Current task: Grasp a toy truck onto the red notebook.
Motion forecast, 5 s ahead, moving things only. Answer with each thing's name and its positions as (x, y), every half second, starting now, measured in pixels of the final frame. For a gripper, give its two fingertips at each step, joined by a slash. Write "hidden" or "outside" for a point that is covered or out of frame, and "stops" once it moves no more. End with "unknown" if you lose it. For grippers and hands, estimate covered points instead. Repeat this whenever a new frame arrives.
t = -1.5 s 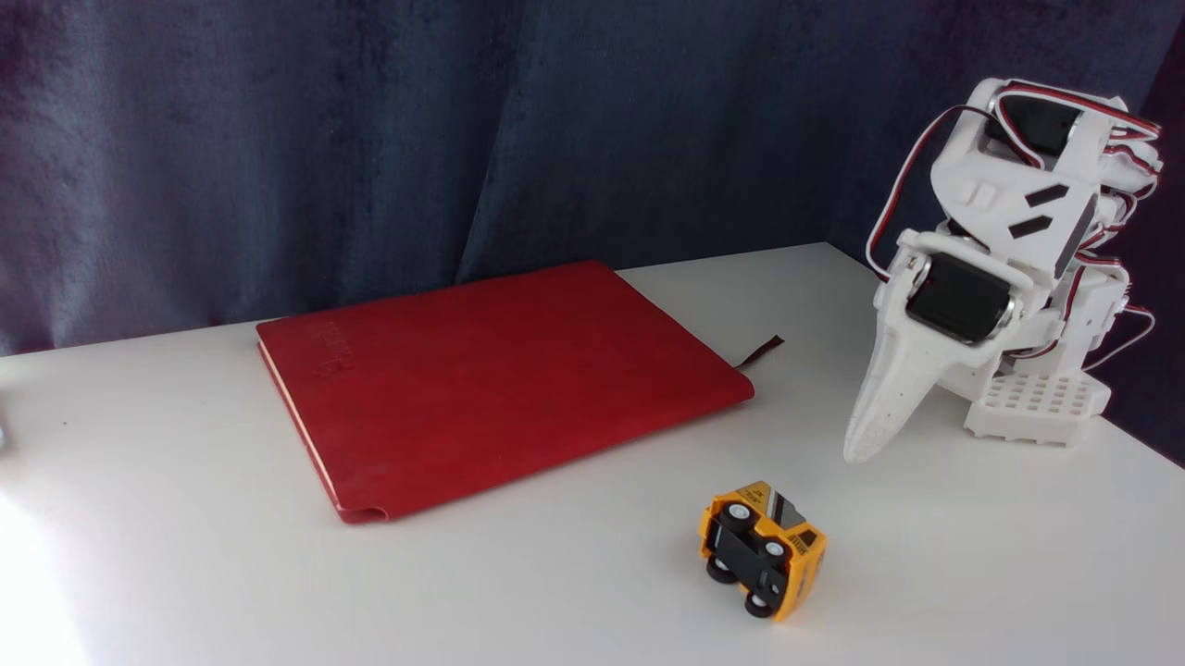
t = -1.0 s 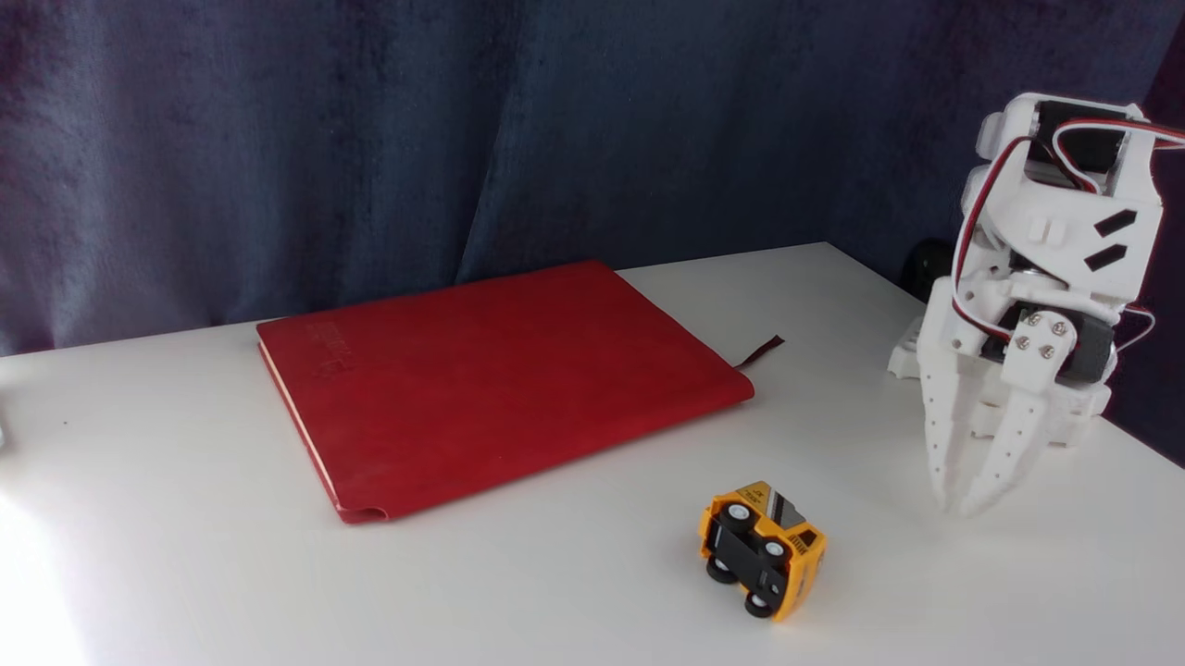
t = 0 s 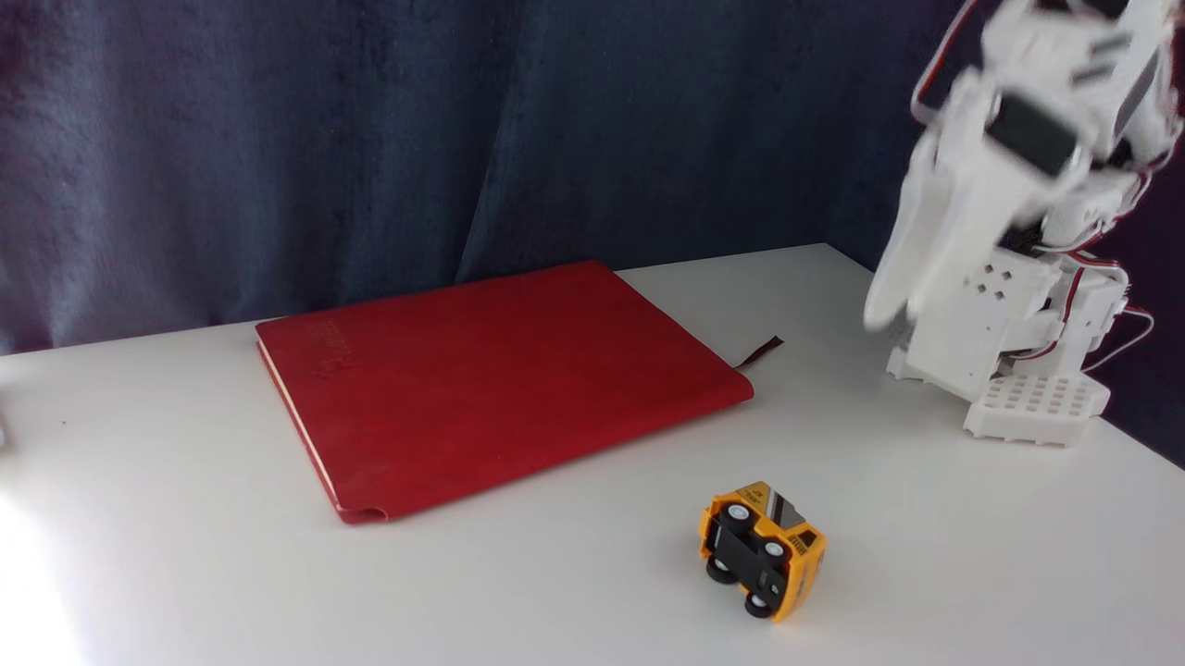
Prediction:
yellow toy truck: (763, 549) (763, 549) (763, 549) (763, 549) (763, 549) (763, 549) (763, 549) (766, 549) (781, 545) (806, 499) (839, 424)
gripper: (870, 313)/(895, 303) (871, 204)/(851, 165) (918, 344)/(875, 309) (862, 452)/(803, 451) (839, 461)/(772, 473) (840, 483)/(772, 503) (859, 537)/(800, 575) (802, 521)/(737, 557) (796, 532)/(742, 567) (808, 531)/(783, 548) (837, 466)/(817, 481)

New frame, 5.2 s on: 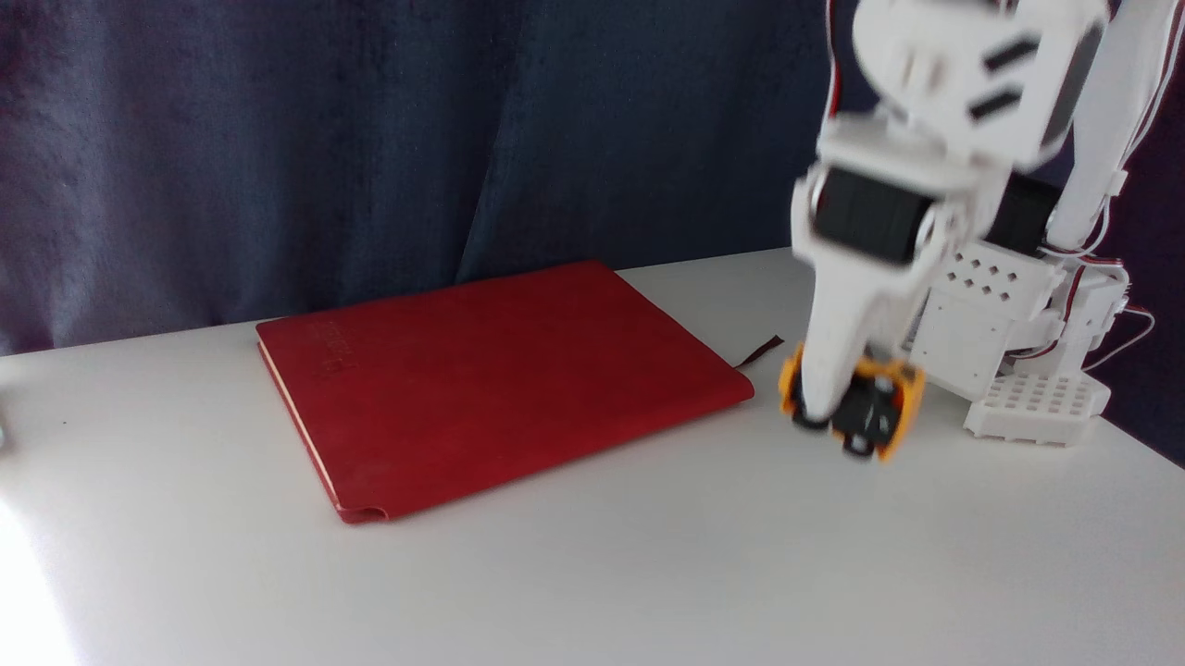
yellow toy truck: (852, 394) (721, 310) (618, 249) (623, 290) (607, 314) (578, 322) (565, 340) stops
gripper: (848, 373)/(830, 385) (671, 239)/(649, 243) (619, 253)/(597, 259) (635, 298)/(616, 309) (613, 308)/(594, 319) (590, 321)/(571, 332) (586, 319)/(512, 359) (643, 290)/(577, 330) (763, 292)/(722, 309) (808, 393)/(790, 392) (815, 390)/(808, 382)

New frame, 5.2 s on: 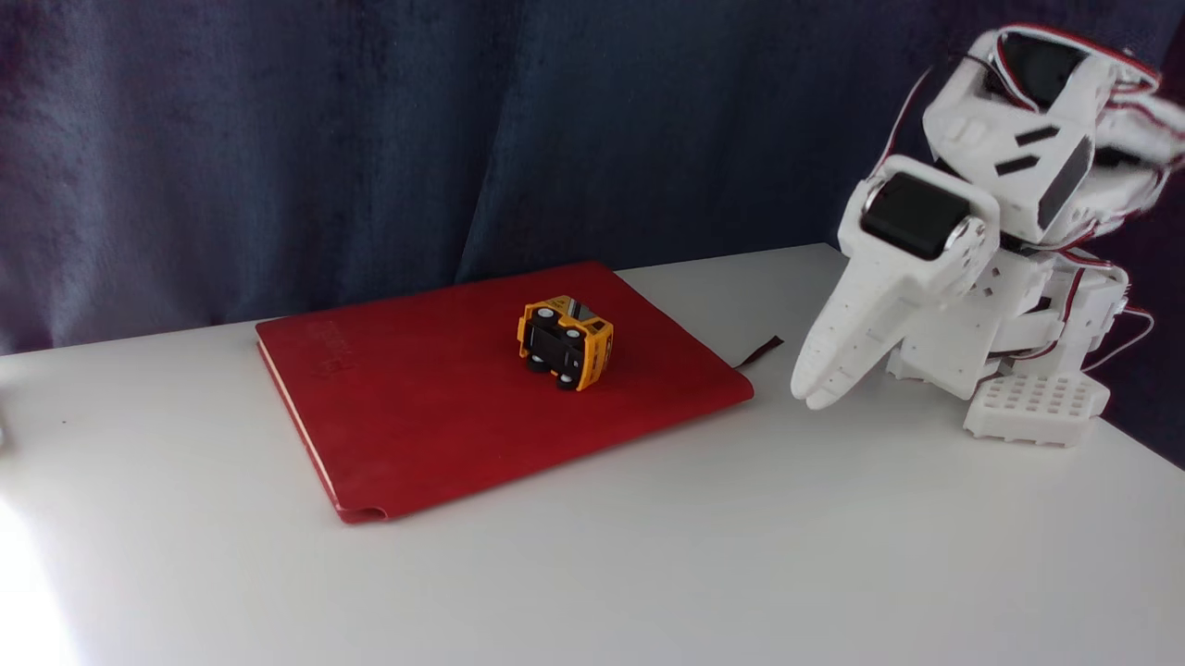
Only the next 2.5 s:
gripper: (810, 397)/(804, 388) (838, 442)/(836, 440) (844, 443)/(844, 443) stops

